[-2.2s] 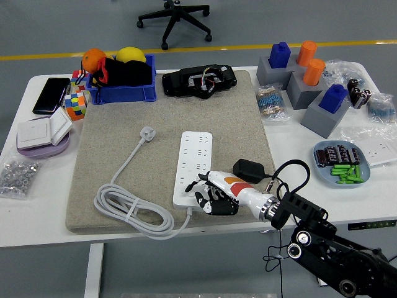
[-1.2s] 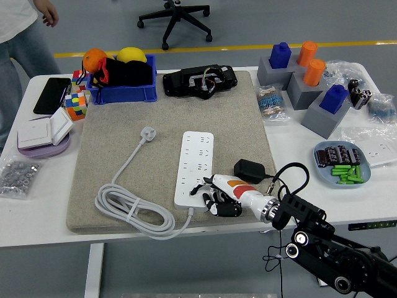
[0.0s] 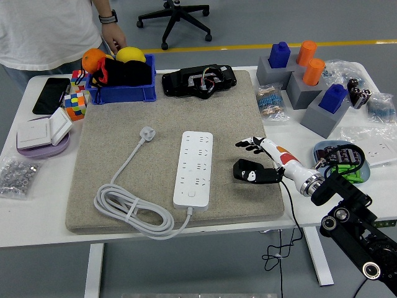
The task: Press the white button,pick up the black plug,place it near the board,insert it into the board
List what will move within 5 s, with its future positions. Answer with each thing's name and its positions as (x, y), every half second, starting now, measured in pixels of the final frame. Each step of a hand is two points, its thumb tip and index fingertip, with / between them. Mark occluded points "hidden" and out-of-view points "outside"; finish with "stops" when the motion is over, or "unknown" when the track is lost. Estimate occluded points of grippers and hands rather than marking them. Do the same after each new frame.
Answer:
black plug adapter: (249, 171) (249, 171) (249, 171) (248, 170) (247, 169) (240, 164) (226, 162) (216, 171) (207, 176) stops
black and white robot hand: (238, 174)/(236, 145) (239, 176)/(247, 145) (245, 184)/(248, 153) (246, 181)/(247, 157) (244, 178)/(244, 158) (238, 175)/(237, 153) (226, 174)/(224, 150) (215, 182)/(212, 158) (208, 187)/(204, 163) stops
human hand on the left: outside (11, 58)/(10, 63) (4, 58)/(3, 63) outside outside (148, 117)/(145, 144) (190, 134)/(187, 170) (197, 122)/(207, 141) (196, 127)/(214, 137) stops
human hand on the right: (115, 52)/(123, 55) (133, 60)/(142, 64) (134, 61)/(143, 66) (160, 58)/(165, 62) (179, 64)/(190, 63) (185, 71)/(202, 67) stops

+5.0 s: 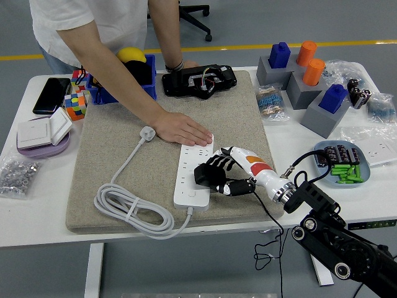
human hand on the left: (196, 127)/(212, 136) (194, 129)/(209, 137) (192, 129)/(207, 138) stops

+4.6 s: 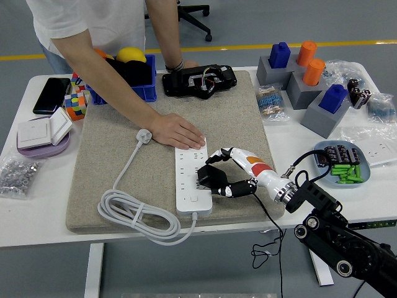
black and white robot hand: (212, 190)/(206, 163) (210, 193)/(205, 164) (210, 191)/(204, 164) (210, 191)/(203, 165) (210, 192)/(203, 167) (209, 193)/(202, 168) (205, 195)/(199, 164) (209, 193)/(205, 158) (209, 196)/(207, 165) (202, 202)/(200, 174) (196, 202)/(194, 175)

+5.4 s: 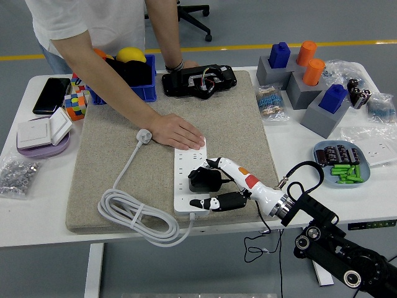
black and white robot hand: (190, 202)/(188, 176) (185, 209)/(183, 183) (196, 188)/(194, 162) (230, 178)/(230, 154) (266, 174)/(272, 155) (280, 168)/(288, 150) (282, 166)/(290, 150) (284, 165)/(291, 150) (285, 163)/(292, 148) (287, 160)/(293, 146) (288, 159)/(295, 145)
human hand on the right: (185, 71)/(200, 67) (185, 71)/(200, 67) (185, 71)/(200, 67) (186, 66)/(192, 68) (189, 59)/(179, 68) outside outside outside outside outside outside

